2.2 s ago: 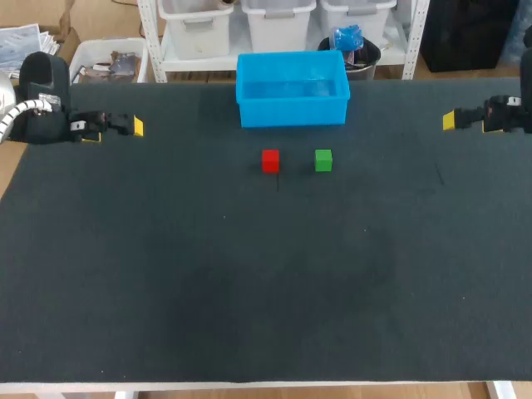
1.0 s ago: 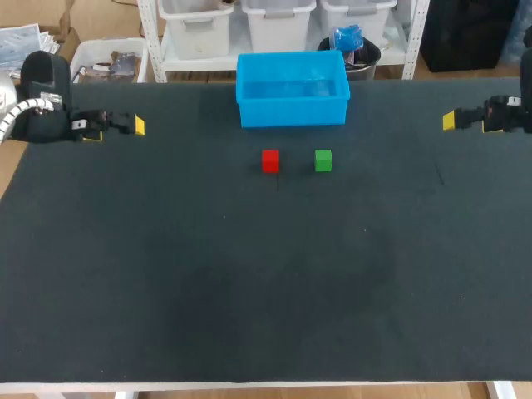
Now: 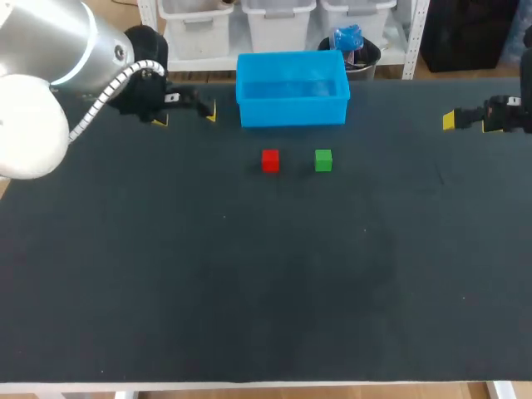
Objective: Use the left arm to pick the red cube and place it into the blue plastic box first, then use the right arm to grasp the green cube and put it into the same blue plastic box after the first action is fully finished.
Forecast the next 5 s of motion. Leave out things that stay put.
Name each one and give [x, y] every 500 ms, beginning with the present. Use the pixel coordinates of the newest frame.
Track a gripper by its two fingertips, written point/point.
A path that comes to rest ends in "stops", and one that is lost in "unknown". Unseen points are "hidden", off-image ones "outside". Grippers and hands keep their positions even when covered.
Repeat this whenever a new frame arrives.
red cube: [270, 161] [270, 161] [270, 161] [270, 161] [270, 161] [270, 161] [270, 161] [270, 161] [270, 161] [271, 154] [264, 132]
left gripper: [214, 116]/[166, 122] [214, 117]/[165, 122] [242, 121]/[193, 126] [263, 131]/[214, 134] [284, 141]/[235, 143] [293, 151]/[244, 153] [293, 161]/[246, 163] [290, 166]/[249, 168] [283, 168]/[254, 170] [282, 161]/[261, 162] [274, 140]/[256, 140]

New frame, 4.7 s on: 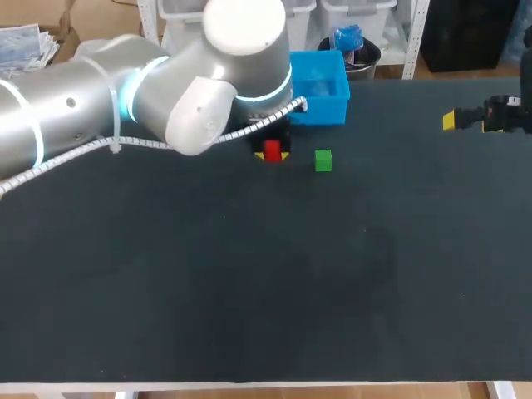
red cube: [272, 150] [259, 120] [250, 94] [255, 81] [260, 68] [265, 56] [273, 47] [277, 59] [275, 79] [273, 99] [266, 101]
left gripper: [282, 159]/[264, 159] [269, 128]/[251, 127] [260, 100]/[242, 100] [263, 87]/[248, 87] [266, 74]/[255, 75] [270, 61]/[262, 63] [278, 53]/[269, 55] [282, 64]/[273, 66] [280, 84]/[270, 83] [283, 87]/[262, 86] [295, 69]/[258, 63]

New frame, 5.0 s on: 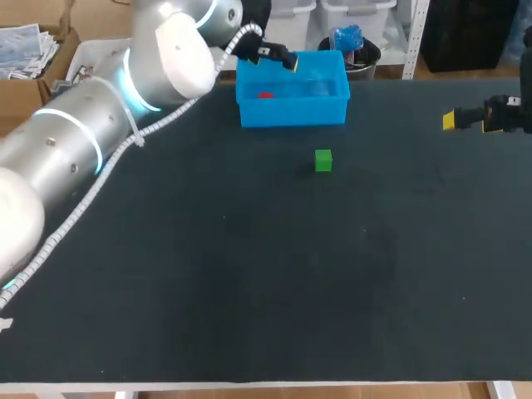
left gripper: [295, 69]/[258, 63] [285, 61]/[247, 53] [262, 82]/[224, 72] [235, 111]/[198, 99] [208, 140]/[173, 125] [201, 145]/[168, 130] stops
right gripper: [444, 123]/[484, 128] [444, 123]/[484, 128] [444, 123]/[484, 128] [444, 123]/[484, 128] [444, 123]/[484, 128] [444, 123]/[484, 128] [429, 122]/[471, 125] [388, 123]/[436, 119] [369, 126]/[419, 117] [353, 130]/[403, 120] [329, 136]/[380, 127]

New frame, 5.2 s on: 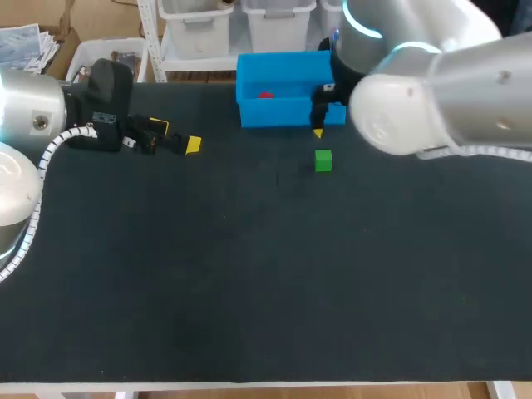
green cube: [323, 160] [323, 160] [323, 160] [323, 160] [324, 160] [329, 149] [329, 107] [331, 82] [330, 79] [326, 70] [322, 62]
right gripper: [320, 138]/[371, 131] [307, 144]/[357, 140] [305, 153]/[354, 151] [304, 165]/[349, 163] [310, 166]/[342, 164] [318, 155]/[336, 155] [318, 113]/[338, 113] [319, 88]/[339, 87] [318, 84]/[337, 84] [314, 74]/[333, 75] [311, 65]/[329, 67]

